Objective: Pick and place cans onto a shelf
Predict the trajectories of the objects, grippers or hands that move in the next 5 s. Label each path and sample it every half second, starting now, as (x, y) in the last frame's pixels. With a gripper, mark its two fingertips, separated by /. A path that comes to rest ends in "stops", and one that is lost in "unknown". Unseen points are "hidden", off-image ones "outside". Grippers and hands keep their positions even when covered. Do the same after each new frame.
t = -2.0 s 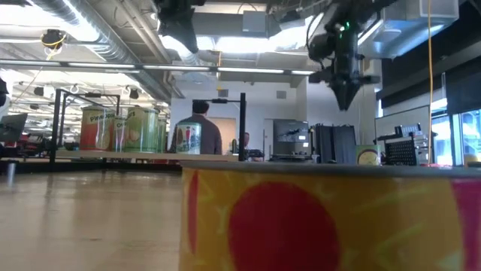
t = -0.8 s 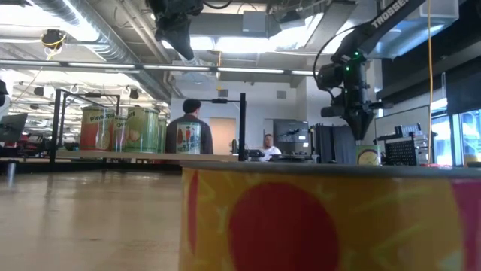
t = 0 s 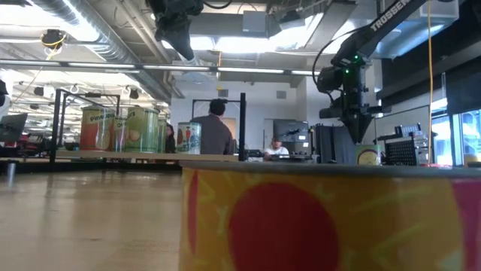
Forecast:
green chicken soup can: (368, 158) (368, 158) (368, 158) (360, 150) (330, 114) (276, 52) (221, 59) (211, 91) (227, 109) (243, 126) (235, 137)
robot's left gripper: (192, 59)/(193, 58) (192, 59)/(193, 58) (192, 59)/(193, 58) (192, 59)/(193, 58) (190, 57)/(191, 57) (175, 33)/(175, 31) (153, 15)/(152, 12) stops
robot's right gripper: (355, 144)/(358, 144) (355, 149)/(359, 149) (357, 153)/(359, 153) (349, 146)/(349, 146) (325, 103)/(325, 103) (286, 33)/(286, 33) (219, 13)/(219, 14) (230, 89)/(230, 89) (242, 125)/(242, 125) (240, 96)/(240, 98) (222, 103)/(222, 105)

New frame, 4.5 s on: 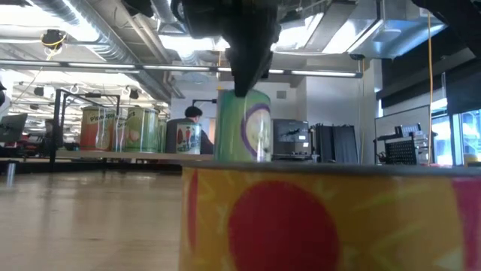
green chicken soup can: (243, 126) (235, 137) (227, 148) stops
robot's left gripper: (152, 14)/(151, 12) (152, 15)/(150, 12) (152, 15)/(151, 13) (150, 7)/(149, 4) outside (200, 25)/(198, 21) (217, 84)/(216, 82) (224, 98)/(226, 96) (219, 110)/(222, 107) (219, 116)/(221, 114) (219, 123)/(221, 121)
robot's right gripper: (240, 96)/(240, 98) (222, 103)/(222, 105) (217, 109)/(218, 112) (226, 42)/(225, 46) outside outside outside stops

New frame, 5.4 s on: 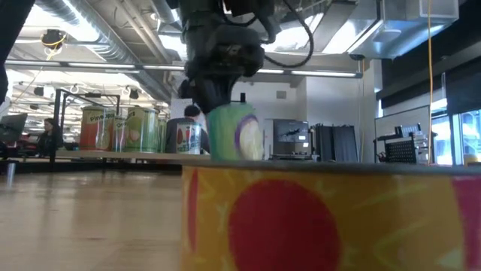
green chicken soup can: (237, 140) (240, 139) (244, 125) (225, 114) (195, 118) (177, 130) (175, 135) stops
robot's left gripper: (218, 132)/(220, 130) (218, 133)/(218, 132) (219, 123)/(219, 123) (208, 91)/(208, 91) (197, 88)/(197, 88) (193, 96)/(193, 96) (194, 96)/(194, 96) (186, 102)/(186, 102) (177, 118)/(177, 118) (179, 122)/(179, 122) (182, 117)/(182, 117)

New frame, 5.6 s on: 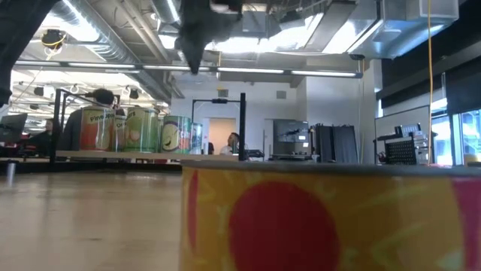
short light blue can: hidden hidden hidden hidden hidden hidden hidden hidden hidden (256, 114) (241, 85)
robot's left gripper: (194, 76)/(194, 76) (198, 14)/(197, 13) (219, 70)/(216, 68) (243, 126)/(239, 127) (245, 145)/(242, 146) (250, 145)/(248, 145) (247, 157)/(245, 158) (248, 157)/(246, 157) (248, 172)/(247, 173) (253, 141)/(253, 141) (254, 69)/(254, 69)

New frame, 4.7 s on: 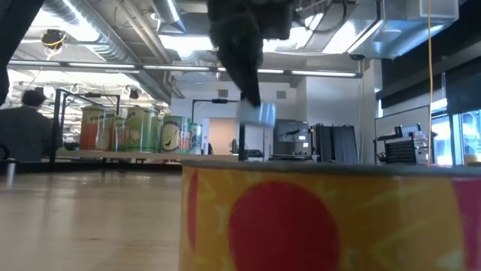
short light blue can: (256, 114) (231, 66) (224, 80) (216, 94) (218, 109) (220, 124) (222, 137) (224, 139) (222, 141) (213, 149) (213, 149)
robot's left gripper: (257, 107)/(257, 107) (238, 59)/(238, 59) (223, 61)/(223, 61) (225, 87)/(226, 87) (225, 114)/(225, 114) (227, 124)/(227, 123) (229, 135)/(229, 135) (228, 137)/(229, 136) (228, 137)/(228, 137) (222, 139)/(224, 139) (225, 135)/(227, 135)

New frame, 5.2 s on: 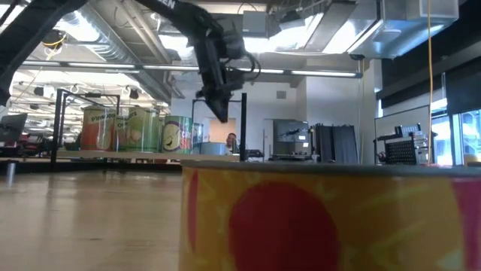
robot's left gripper: (226, 124)/(227, 124) (213, 126)/(213, 126) (213, 131)/(213, 131) (207, 135)/(207, 135) (209, 135)/(209, 135) (215, 138)/(215, 138) (217, 141)/(217, 141) (222, 129)/(222, 129) (215, 67)/(215, 67) outside outside

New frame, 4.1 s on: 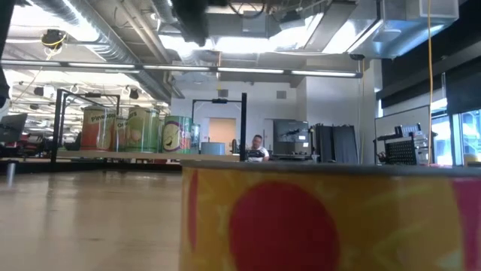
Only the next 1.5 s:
robot's left gripper: (207, 47)/(207, 47) outside outside outside

